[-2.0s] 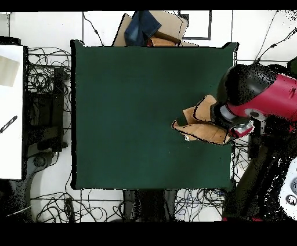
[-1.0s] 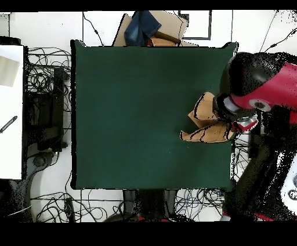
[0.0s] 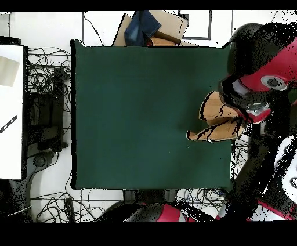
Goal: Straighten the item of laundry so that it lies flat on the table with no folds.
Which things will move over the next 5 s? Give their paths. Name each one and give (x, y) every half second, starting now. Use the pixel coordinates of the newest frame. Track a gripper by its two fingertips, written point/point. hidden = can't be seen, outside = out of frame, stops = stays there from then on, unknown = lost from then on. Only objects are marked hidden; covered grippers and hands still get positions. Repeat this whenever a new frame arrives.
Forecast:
tan towel: (218, 118) (220, 116) (217, 117) (209, 116) (207, 112) (205, 108) (192, 109) (166, 108) hidden hidden hidden
gripper: (242, 123)/(242, 123) (242, 118)/(242, 118) (237, 118)/(237, 118) (230, 115)/(230, 115) (229, 111)/(229, 111) (228, 109)/(228, 109) (211, 108)/(211, 108) (178, 107)/(178, 107) (158, 97)/(158, 97) (154, 94)/(154, 94) (153, 89)/(153, 89)

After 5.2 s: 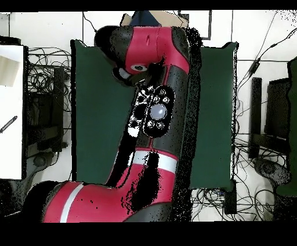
tan towel: hidden hidden (154, 93) (153, 93) (152, 93) (150, 93) (147, 94) (144, 94) (144, 93) (143, 92) (139, 92)
gripper: (151, 88)/(151, 88) (145, 94)/(145, 94) (138, 97)/(138, 97) (137, 95)/(137, 95) (135, 98)/(135, 98) (126, 101)/(126, 101) (115, 102)/(115, 102) (110, 101)/(110, 101) (108, 99)/(108, 99) (104, 93)/(104, 93) (91, 92)/(91, 92)

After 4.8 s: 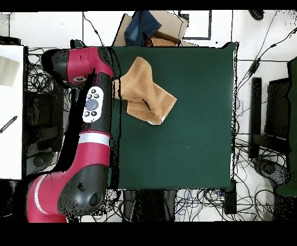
tan towel: (142, 92) (135, 92) (128, 91) (127, 92) (128, 92) (129, 91) (129, 91) (130, 91) (130, 91) (129, 91) (121, 92)
gripper: (97, 92)/(97, 92) (86, 93)/(86, 93) (75, 94)/(75, 94) (77, 93)/(77, 93) (90, 84)/(90, 84) (96, 86)/(96, 86) (99, 86)/(99, 86) (100, 85)/(100, 85) (101, 85)/(101, 85) (102, 85)/(102, 85) (81, 92)/(81, 92)

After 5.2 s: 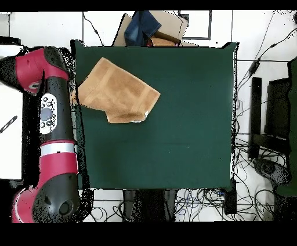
gripper: (73, 95)/(73, 95) (65, 102)/(65, 103) (69, 99)/(68, 108) (74, 96)/(73, 105) (92, 92)/(90, 101) (109, 91)/(107, 102) (111, 92)/(109, 103) (115, 92)/(113, 103) (127, 87)/(126, 98) (131, 92)/(130, 102) (134, 95)/(133, 105)

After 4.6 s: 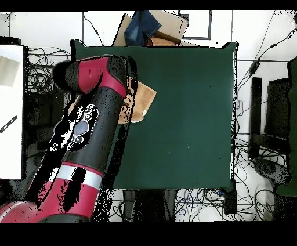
gripper: (132, 93)/(131, 103) (134, 96)/(134, 106) (135, 100)/(134, 109) (134, 104)/(133, 113) (135, 107)/(135, 116) (135, 106)/(135, 115) (135, 105)/(135, 114) (135, 105)/(134, 114) (129, 105)/(129, 114) (126, 102)/(126, 111) (127, 101)/(127, 111)

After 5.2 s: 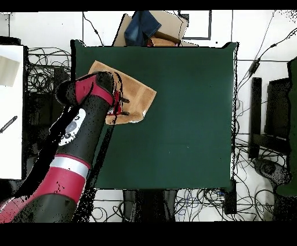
gripper: (129, 103)/(129, 111) (127, 110)/(128, 118) (126, 113)/(127, 121) (127, 113)/(127, 122) (124, 116)/(125, 125) (118, 120)/(119, 129) (118, 122)/(119, 130) (124, 126)/(125, 134) (124, 126)/(125, 134) (124, 126)/(124, 134) (115, 123)/(116, 131)

